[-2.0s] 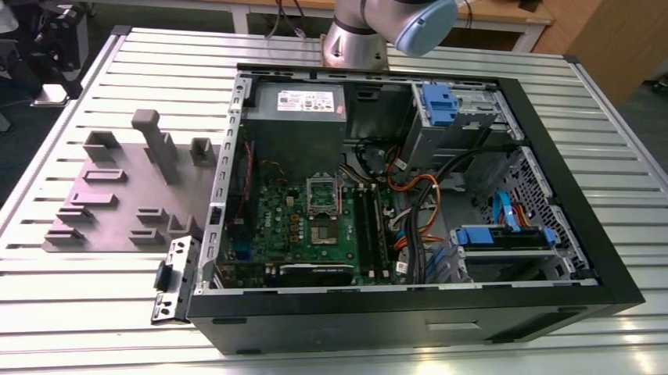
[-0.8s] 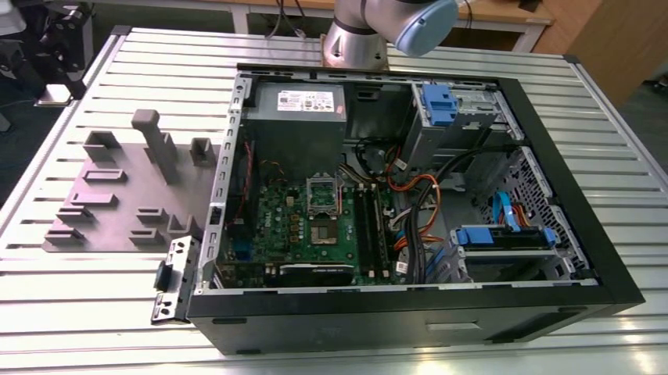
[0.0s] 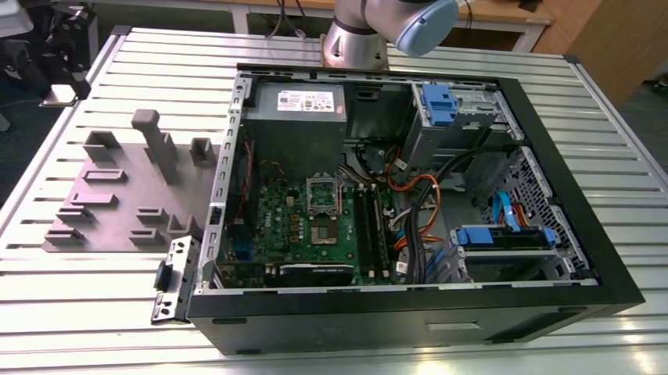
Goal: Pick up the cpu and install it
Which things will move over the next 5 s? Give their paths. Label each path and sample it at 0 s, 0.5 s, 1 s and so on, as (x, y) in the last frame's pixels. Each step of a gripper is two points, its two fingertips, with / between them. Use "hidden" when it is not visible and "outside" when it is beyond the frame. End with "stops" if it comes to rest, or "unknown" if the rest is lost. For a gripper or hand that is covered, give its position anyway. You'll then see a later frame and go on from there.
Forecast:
square silver CPU chip: (60, 95) (61, 95) (60, 94) (58, 92) (56, 88) (54, 85) (50, 80) (46, 74) stops
gripper: (89, 103)/(54, 103) (89, 103)/(55, 103) (89, 103)/(54, 102) (87, 100)/(52, 99) (85, 96)/(49, 96) (83, 93)/(47, 93) (79, 88)/(43, 88) (75, 82)/(38, 81) stops

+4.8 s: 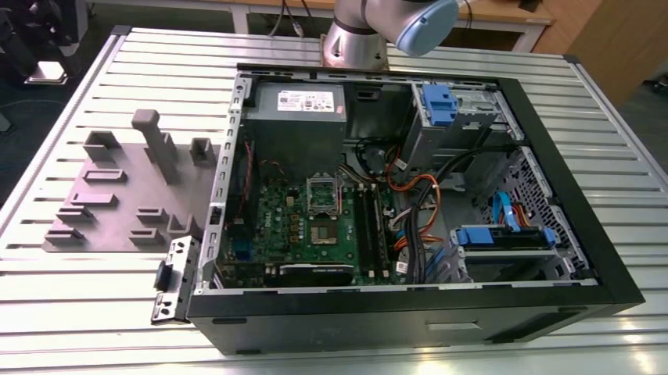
square silver CPU chip: (47, 72) (49, 72) (52, 72) (53, 72) (55, 72) (57, 72) (58, 72) (61, 72) (63, 72) (66, 72) (69, 72)
gripper: (78, 81)/(41, 80) (79, 81)/(42, 80) (81, 81)/(44, 80) (83, 81)/(46, 80) (85, 81)/(48, 81) (86, 81)/(50, 81) (88, 81)/(51, 81) (91, 81)/(54, 81) (93, 81)/(57, 81) stops

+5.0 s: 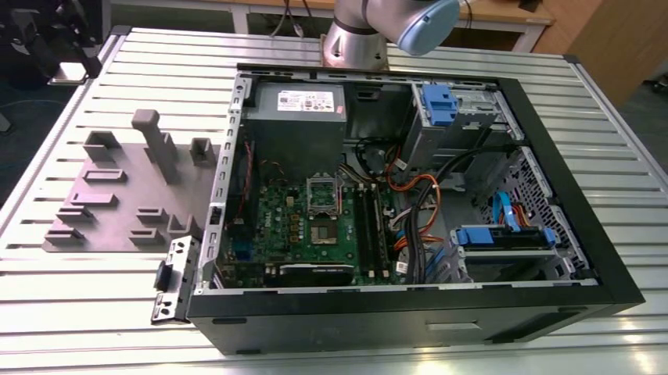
square silver CPU chip: (69, 72) (71, 72) (74, 73) (76, 73) (79, 73) (81, 73) (84, 73) (87, 73) (89, 73) (92, 73) (95, 73)
gripper: (98, 81)/(62, 81) (101, 82)/(65, 81) (104, 82)/(67, 81) (106, 82)/(70, 81) (109, 82)/(72, 81) (111, 82)/(75, 81) (113, 82)/(77, 81) (115, 82)/(79, 81) (118, 82)/(82, 81) stops

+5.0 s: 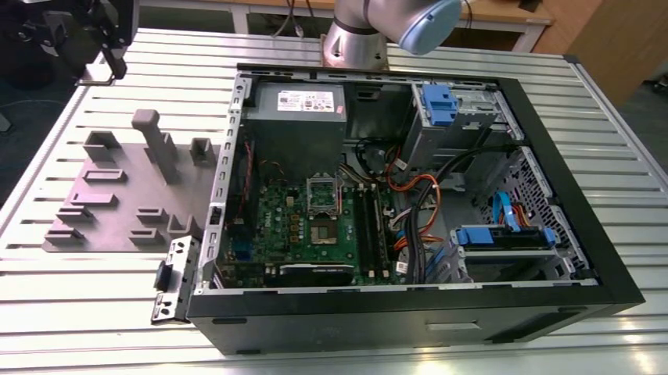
square silver CPU chip: (95, 73) (99, 73) (103, 74) (106, 74) (109, 74) (111, 74) (114, 74) stops
gripper: (123, 82)/(87, 81) (126, 82)/(90, 81) (130, 82)/(94, 81) (133, 82)/(98, 81) (137, 82)/(101, 82) (138, 82)/(103, 82) (139, 82)/(104, 82) (141, 83)/(105, 82) stops

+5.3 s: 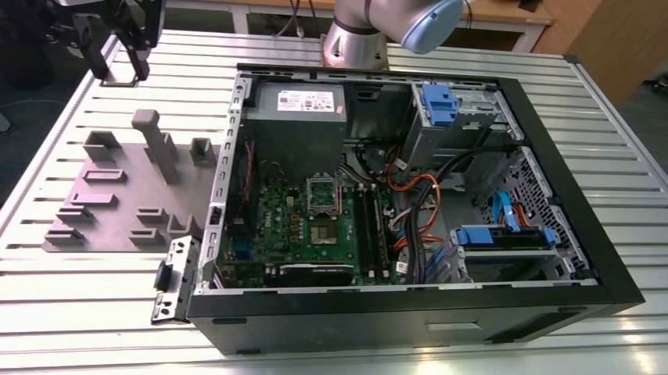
square silver CPU chip: (120, 74) (122, 74) (125, 74) (127, 74) (130, 74) (132, 75) (135, 75) (137, 75) (139, 75) stops
gripper: (145, 83)/(110, 82) (148, 83)/(112, 82) (150, 83)/(115, 82) (153, 83)/(117, 82) (155, 83)/(120, 82) (157, 83)/(122, 82) (160, 83)/(125, 82) (162, 83)/(127, 83) (164, 83)/(129, 83) stops

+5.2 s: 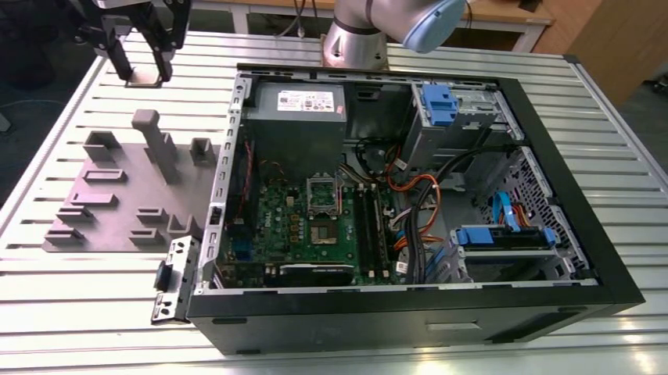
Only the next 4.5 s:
square silver CPU chip: (144, 75) (146, 75) (149, 75) (154, 76) (157, 76) stops
gripper: (168, 83)/(133, 83) (170, 83)/(135, 83) (173, 83)/(138, 83) (178, 83)/(143, 83) (181, 84)/(146, 83) stops

